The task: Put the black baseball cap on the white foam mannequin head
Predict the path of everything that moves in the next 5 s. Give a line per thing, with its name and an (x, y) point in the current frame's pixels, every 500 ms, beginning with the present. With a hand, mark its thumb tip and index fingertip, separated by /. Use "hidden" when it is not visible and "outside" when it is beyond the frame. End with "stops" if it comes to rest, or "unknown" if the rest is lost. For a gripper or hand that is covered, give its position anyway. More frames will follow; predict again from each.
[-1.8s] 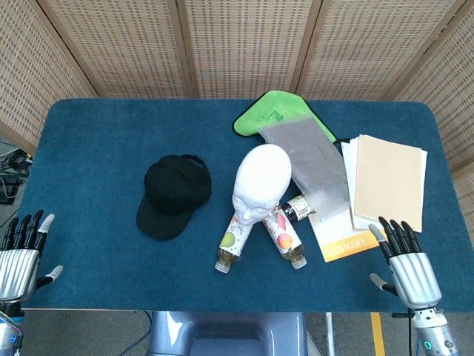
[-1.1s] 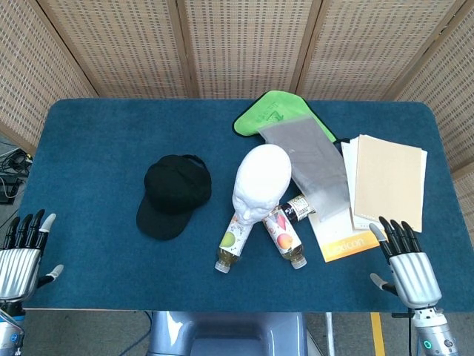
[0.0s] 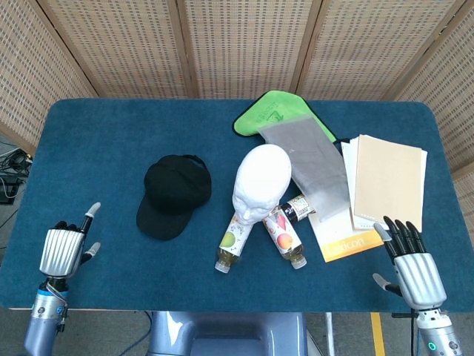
black baseball cap: (173, 195) (173, 195) (173, 195) (173, 195) (173, 195) (178, 194) (179, 193) stops
left robot hand: (99, 244)/(99, 203) (117, 240)/(127, 202) (130, 235)/(141, 206) (139, 232)/(152, 209) (144, 229)/(156, 208) (152, 225)/(162, 206) (154, 223)/(164, 205) (156, 222)/(164, 207) (156, 222)/(164, 210) (157, 221)/(164, 212) (162, 218)/(168, 211)

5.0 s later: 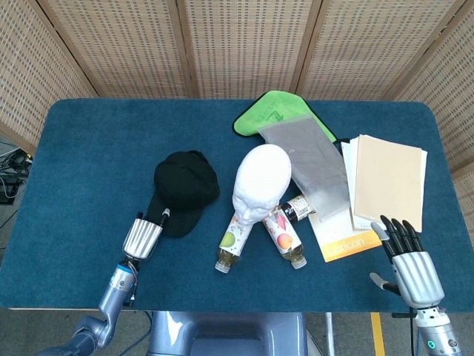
black baseball cap: (183, 192) (183, 191) (180, 185) (171, 173) (164, 162) (167, 138) (202, 119) (250, 135) (260, 150) (262, 164) (262, 173)
left robot hand: (162, 218)/(168, 211) (162, 216)/(167, 209) (158, 208)/(162, 202) (147, 195)/(151, 189) (138, 188)/(142, 182) (137, 168)/(141, 162) (168, 152)/(173, 146) (218, 166)/(223, 159) (234, 180)/(238, 174) (239, 192)/(243, 186) (240, 201)/(245, 196)
right robot hand: (371, 274)/(372, 223) (369, 275)/(369, 224) (368, 275)/(368, 225) (368, 275)/(368, 225) (370, 274)/(370, 224) (371, 273)/(373, 222) (376, 271)/(381, 219) (381, 269)/(389, 216) stops

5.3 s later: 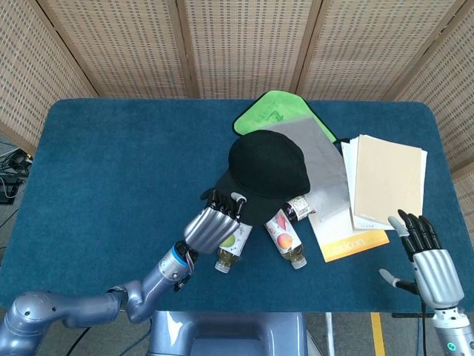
black baseball cap: (261, 177) (260, 181) (259, 185) (258, 188) (258, 189) (258, 191) (257, 192) stops
left robot hand: (240, 204)/(244, 199) (238, 208)/(243, 203) (238, 213)/(248, 204) (237, 218)/(256, 201) (234, 220)/(253, 205) (233, 219)/(231, 210) (235, 220)/(234, 211) (233, 219)/(232, 210) (233, 220)/(232, 211) (233, 222)/(239, 212) (229, 224)/(246, 214)

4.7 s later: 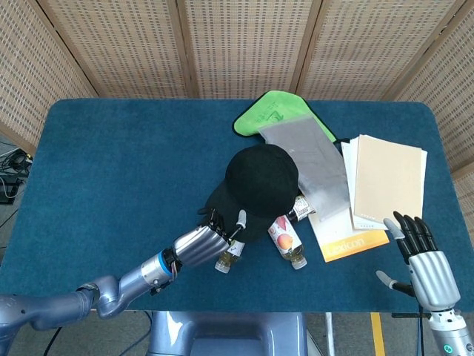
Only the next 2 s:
left robot hand: (233, 222)/(243, 211) (227, 224)/(248, 216) (214, 230)/(242, 218) (174, 236)/(193, 210) (136, 236)/(141, 202)

